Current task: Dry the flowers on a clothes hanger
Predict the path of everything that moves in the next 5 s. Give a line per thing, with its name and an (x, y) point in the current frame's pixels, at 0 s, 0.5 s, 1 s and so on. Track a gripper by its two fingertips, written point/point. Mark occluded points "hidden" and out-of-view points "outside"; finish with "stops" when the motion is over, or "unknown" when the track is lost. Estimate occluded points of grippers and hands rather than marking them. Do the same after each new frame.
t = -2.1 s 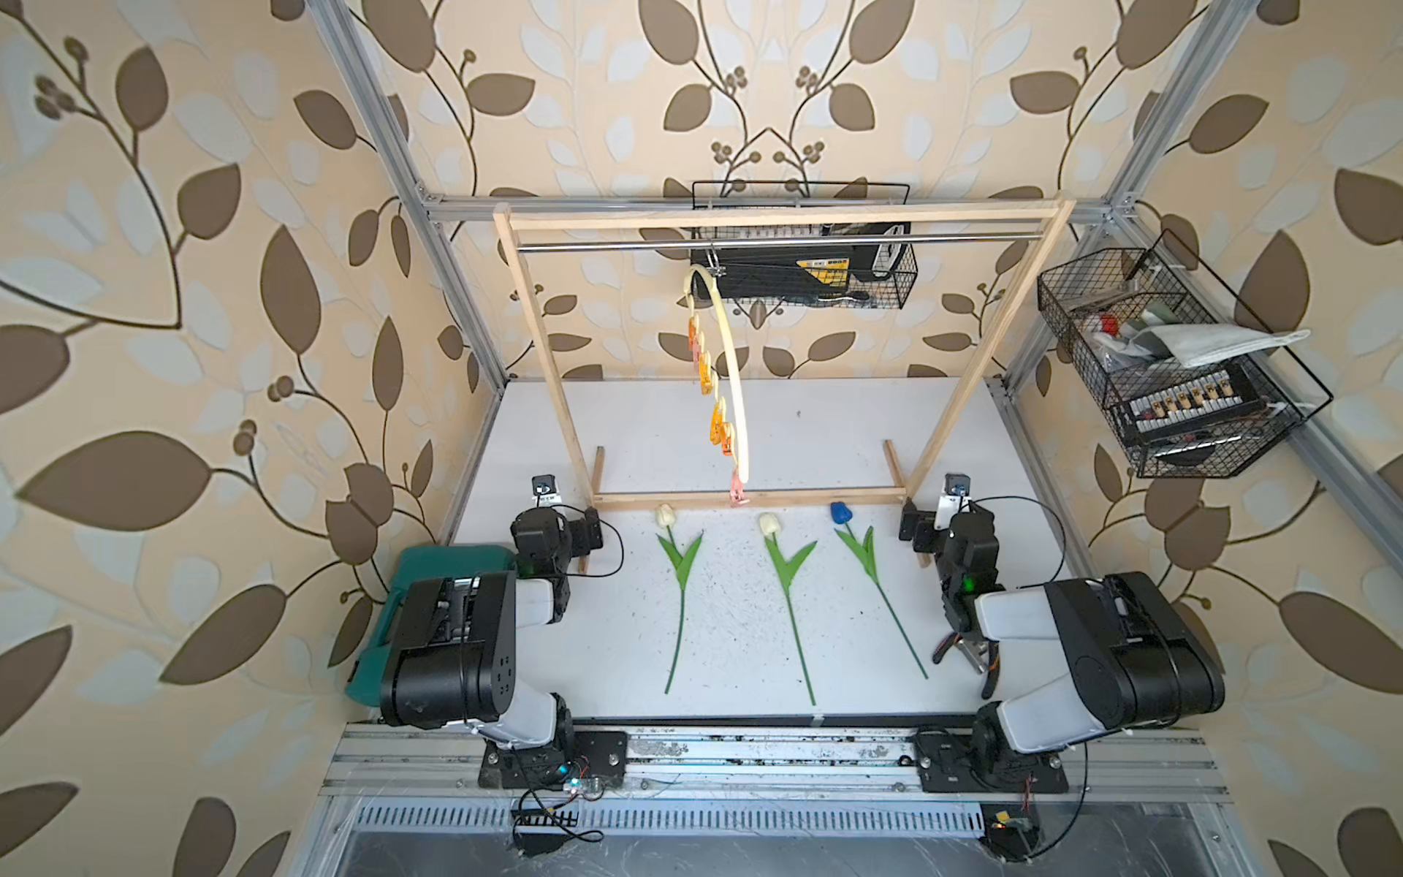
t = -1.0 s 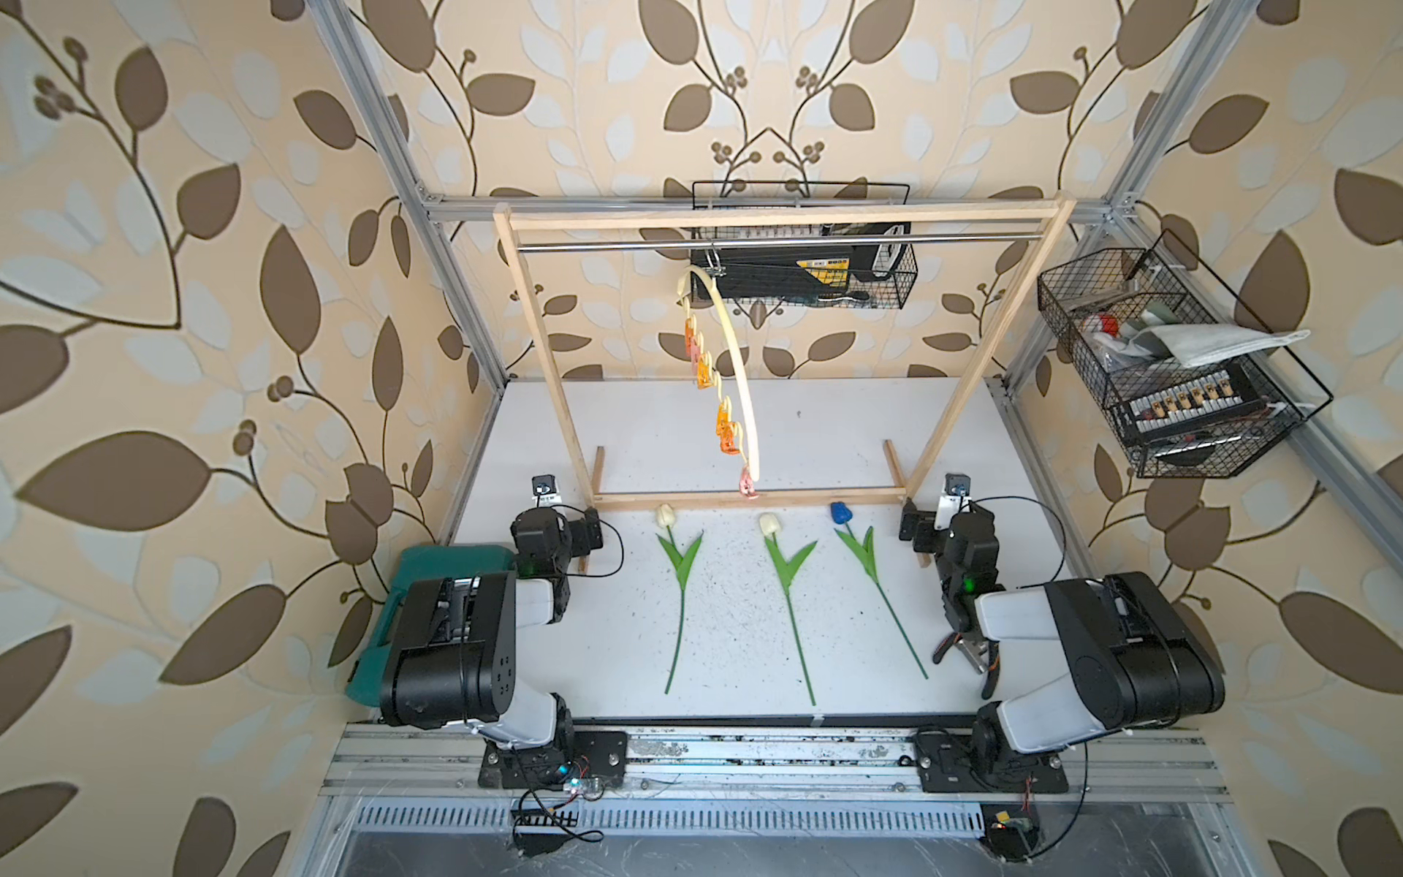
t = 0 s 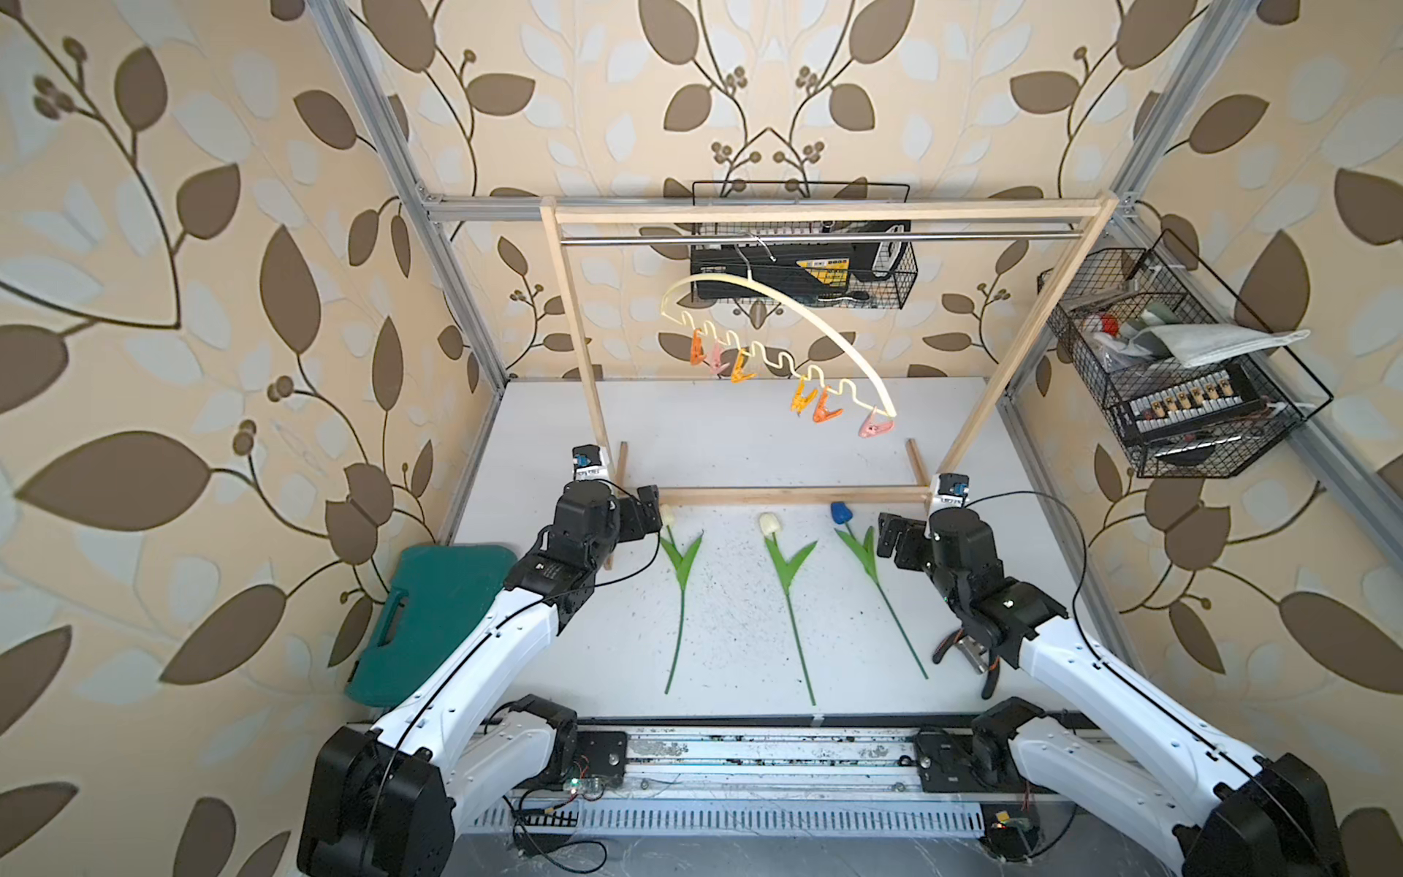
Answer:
blue tulip: (873, 577) (873, 577) (873, 577) (871, 577) (867, 574) (863, 558) (854, 554) (840, 556) (835, 551) (835, 543) (810, 538)
yellow clothes hanger with pegs: (778, 353) (757, 358) (738, 365) (731, 374) (735, 371) stops
robot's left gripper: (602, 499)/(655, 490) (554, 557)/(602, 521) (599, 578)/(642, 548) (643, 583)/(675, 568) (653, 580)/(681, 569) (693, 597)/(717, 594) (769, 615)/(792, 622) (793, 617)/(813, 624) (803, 619)/(817, 623) (808, 621)/(809, 621) (785, 609)/(786, 609)
robot's right gripper: (883, 516)/(940, 525) (890, 558)/(933, 573) (879, 603)/(908, 608) (880, 609)/(895, 611) (868, 615)/(881, 616) (868, 610)/(871, 611) (849, 599)/(850, 600) (828, 585)/(829, 586) (820, 582)/(821, 583) (820, 576)/(821, 578) (822, 586)/(850, 602)

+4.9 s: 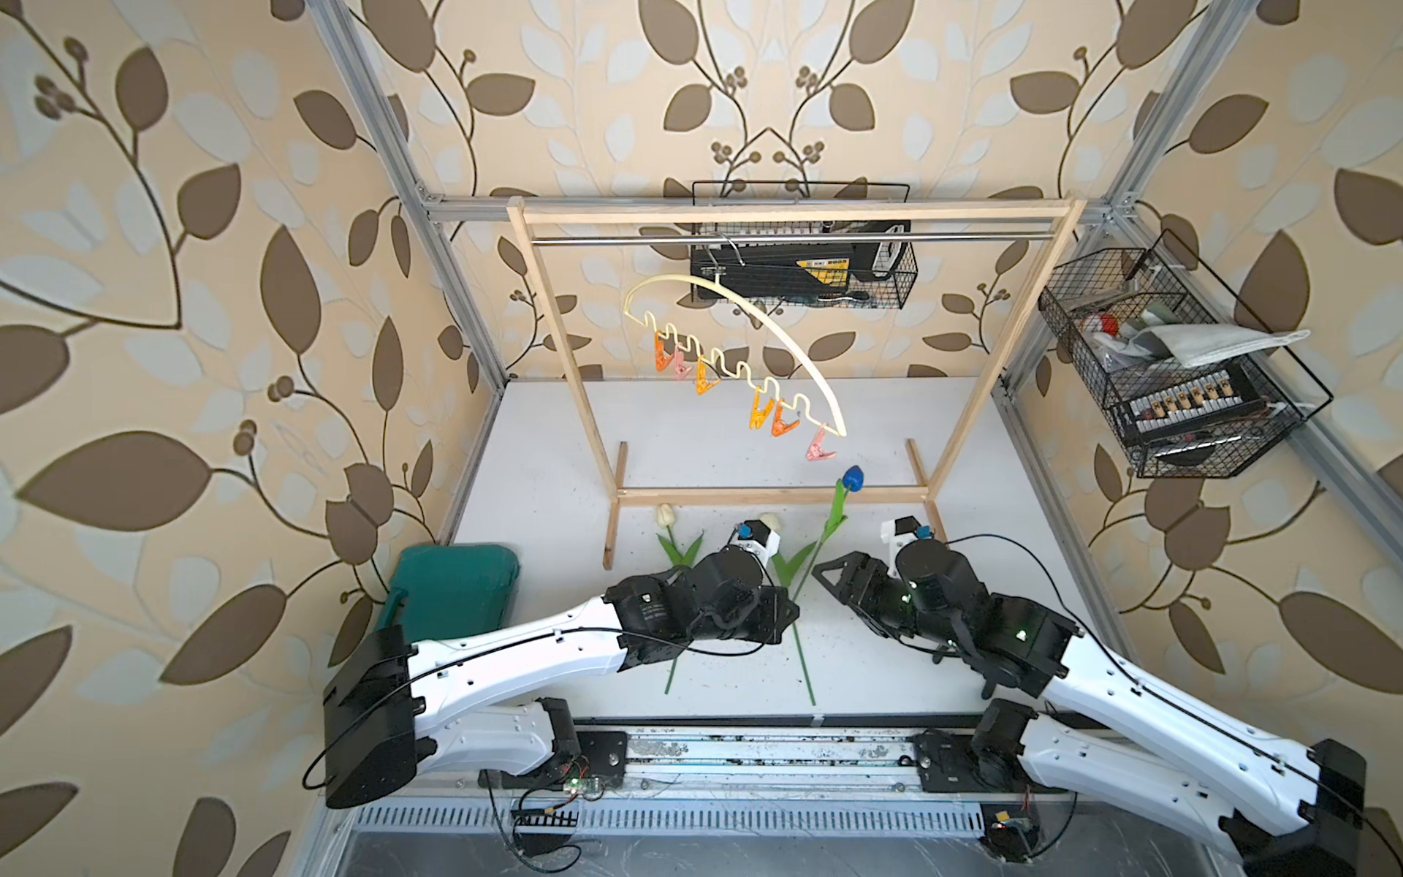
blue tulip: (824, 535) (752, 548) (739, 579) (767, 592) (771, 594) (773, 594) (776, 595) (800, 595) (843, 590) stops
robot's left gripper: (794, 611)/(796, 612) (732, 609)/(734, 608) (724, 623)/(725, 622) (739, 630)/(741, 628) (746, 624)/(747, 622) (746, 623)/(748, 622) (748, 625)/(750, 623) (738, 617)/(772, 580) (707, 522)/(748, 509) (730, 496)/(761, 518) (751, 470)/(777, 500)
robot's right gripper: (816, 571)/(841, 594) (821, 624)/(870, 607) (787, 617)/(817, 576) (772, 619)/(794, 578) (756, 624)/(772, 591) (748, 616)/(759, 592) (752, 601)/(757, 591) (767, 596)/(768, 594) (842, 570)/(843, 568) (829, 580)/(830, 578) (835, 563)/(837, 562)

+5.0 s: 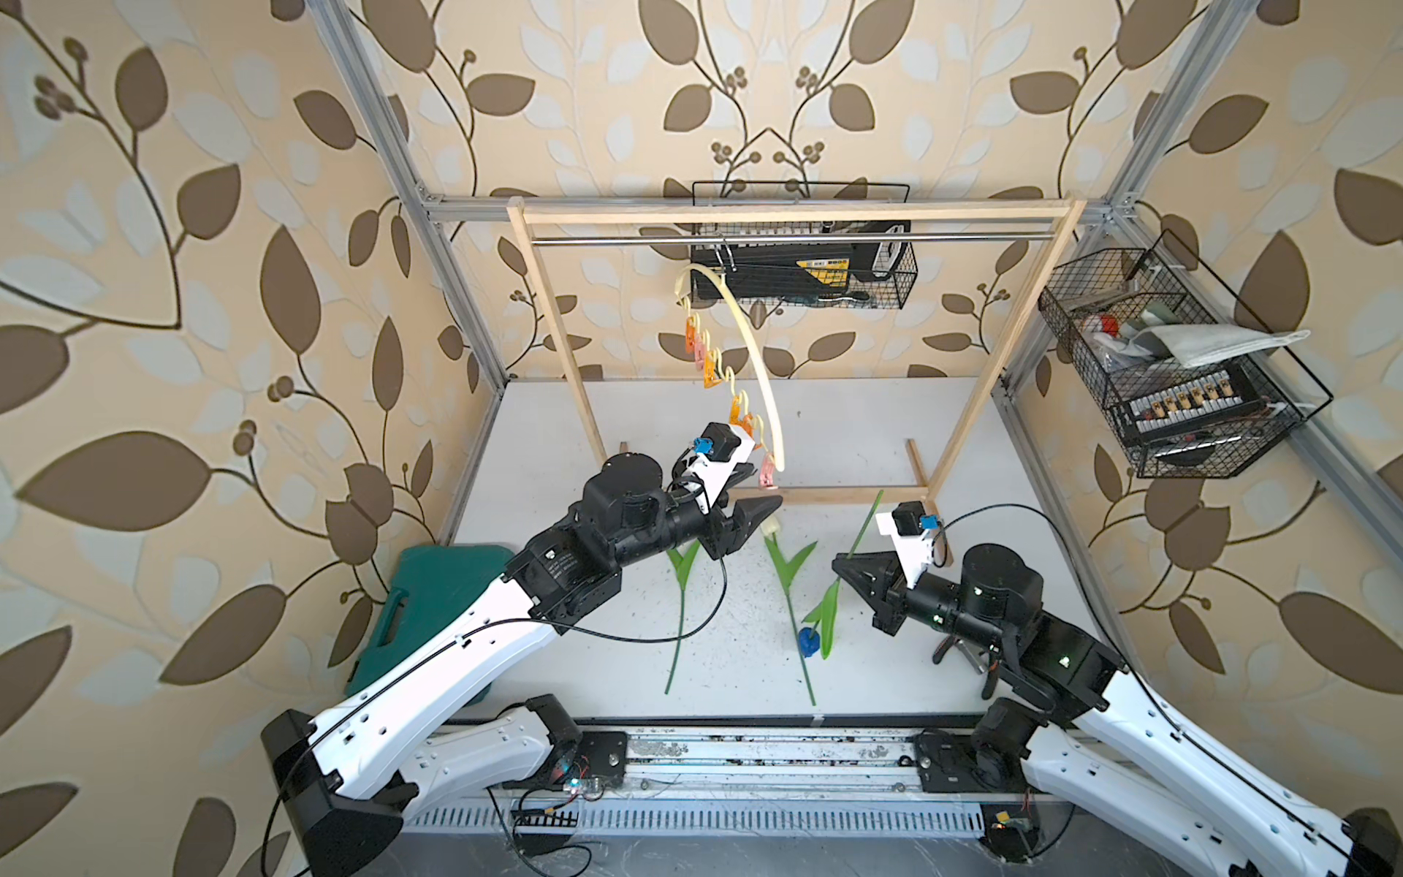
robot's left gripper: (753, 469)/(779, 499) (765, 449)/(792, 481) (771, 445)/(799, 479) (781, 444)/(808, 478) (786, 446)/(812, 479) (795, 444)/(815, 469) (795, 441)/(822, 474) (804, 441)/(830, 472) (814, 437)/(843, 469) (824, 433)/(848, 454) (822, 416)/(854, 441)

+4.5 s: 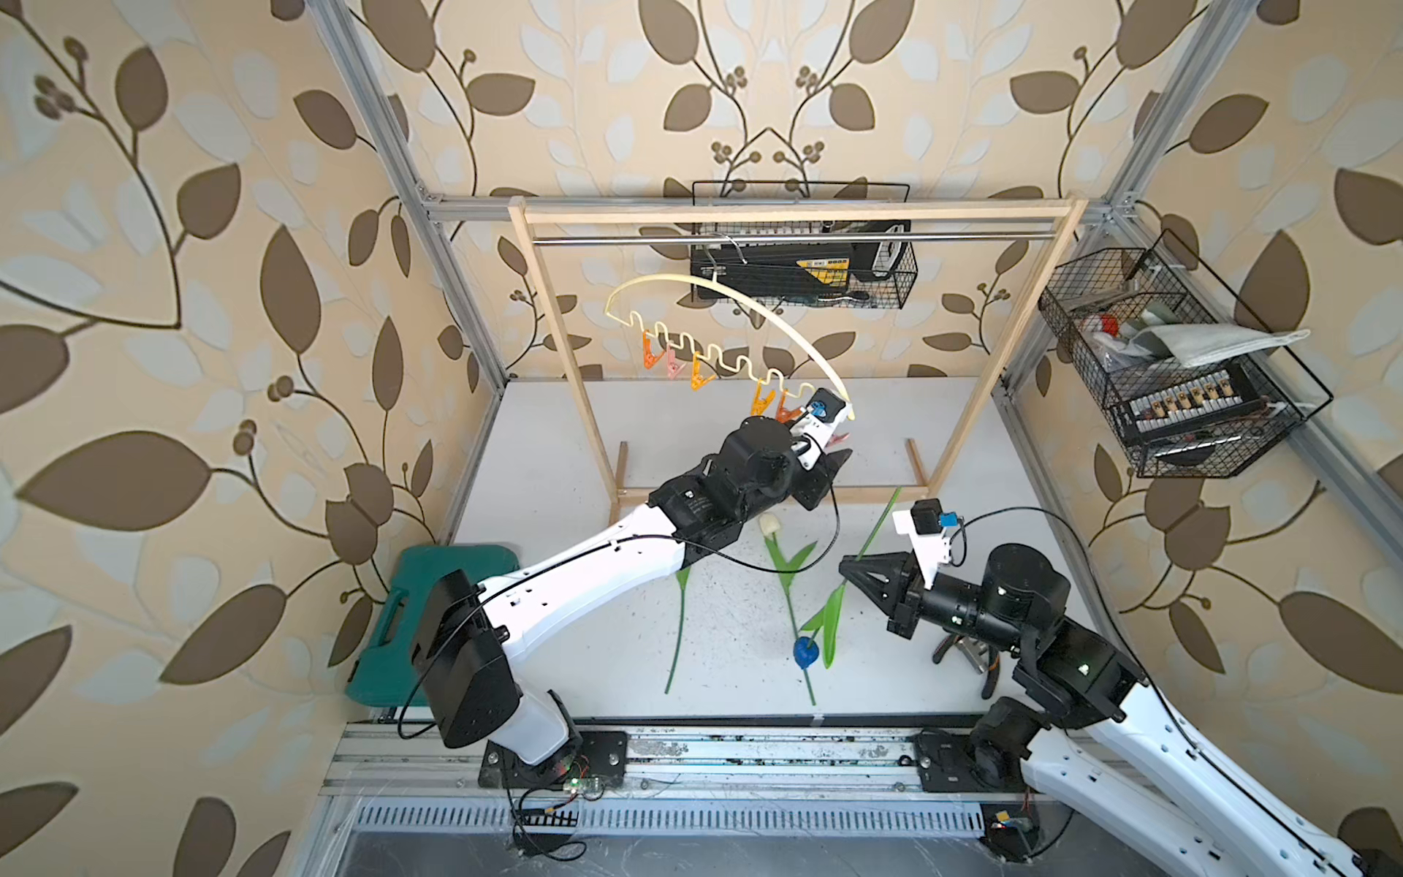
blue tulip: (840, 592) (840, 592) (840, 592) (838, 590) (820, 574) (791, 558) (778, 548) stops
robot's left gripper: (824, 433)/(849, 453) (822, 414)/(854, 439) (826, 413)/(848, 430) stops
robot's right gripper: (841, 566)/(842, 565) (840, 567)/(841, 565) (841, 565)/(842, 564) (840, 565)/(841, 564) (827, 539)/(828, 538) (805, 516)/(806, 516) (790, 498)/(790, 498) stops

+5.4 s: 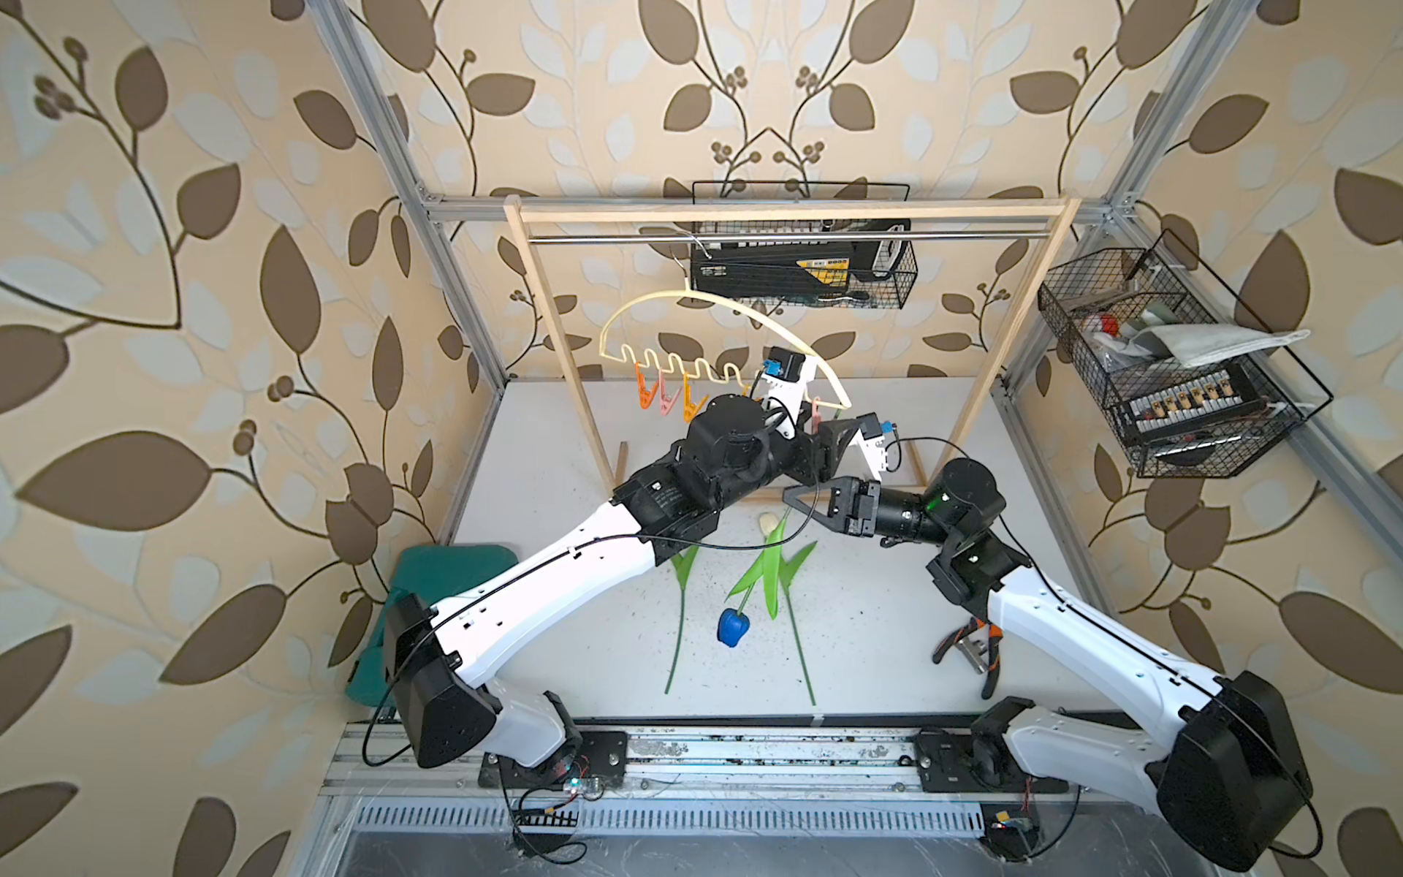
blue tulip: (774, 550) (783, 482) (794, 506) (780, 487) stops
white tulip: (789, 596) (789, 596) (789, 596) (789, 596) (789, 596) (789, 596) (789, 596) (789, 596) (809, 592) (861, 553) (877, 535)
robot's left gripper: (815, 408)/(856, 425) (808, 422)/(851, 441) (809, 415)/(856, 434) (801, 428)/(852, 449) (777, 437)/(833, 462) (726, 446)/(782, 467) (673, 507)/(724, 513) (673, 517)/(722, 518) (673, 517)/(721, 517) (707, 524)/(748, 534) (768, 558)/(801, 585)
robot's right gripper: (785, 495)/(784, 496) (795, 499)/(809, 500) (829, 501)/(869, 510) (833, 552)/(865, 554) (814, 610)/(837, 607) (807, 618)/(822, 616) (796, 621)/(810, 618) (790, 631)/(802, 628) (813, 622)/(815, 622) (856, 587)/(858, 588) (867, 554)/(867, 556)

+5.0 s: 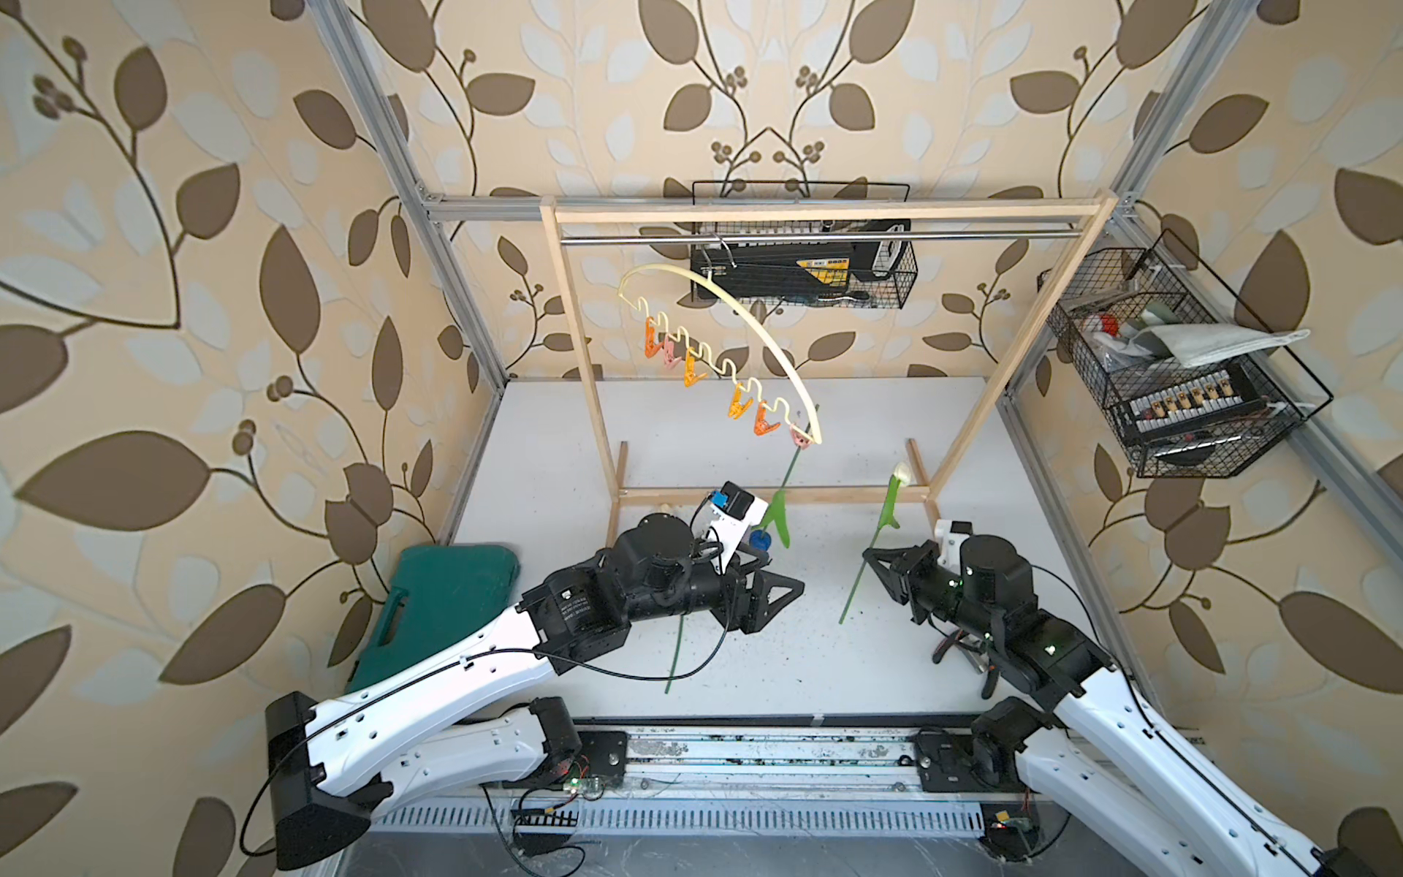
white tulip: (877, 535) (875, 520) (875, 519) (878, 514) (883, 510) (871, 527) (834, 558) (818, 588) (810, 588) stops
robot's left gripper: (768, 558)/(801, 585) (817, 570)/(851, 593) (832, 572)/(857, 587) (842, 576)/(852, 581) (841, 579)/(843, 580) (819, 570)/(821, 571) (781, 597)/(783, 597) (774, 615)/(776, 614) (764, 615)/(766, 614) stops
robot's right gripper: (867, 554)/(867, 556) (865, 539)/(865, 541) (864, 540)/(864, 542) (866, 537)/(866, 538) (864, 537)/(864, 539) (883, 551)/(901, 564) (880, 581)/(900, 568) (787, 628)/(798, 596) (796, 607)/(809, 578) (794, 598)/(804, 576) (794, 591)/(800, 577)

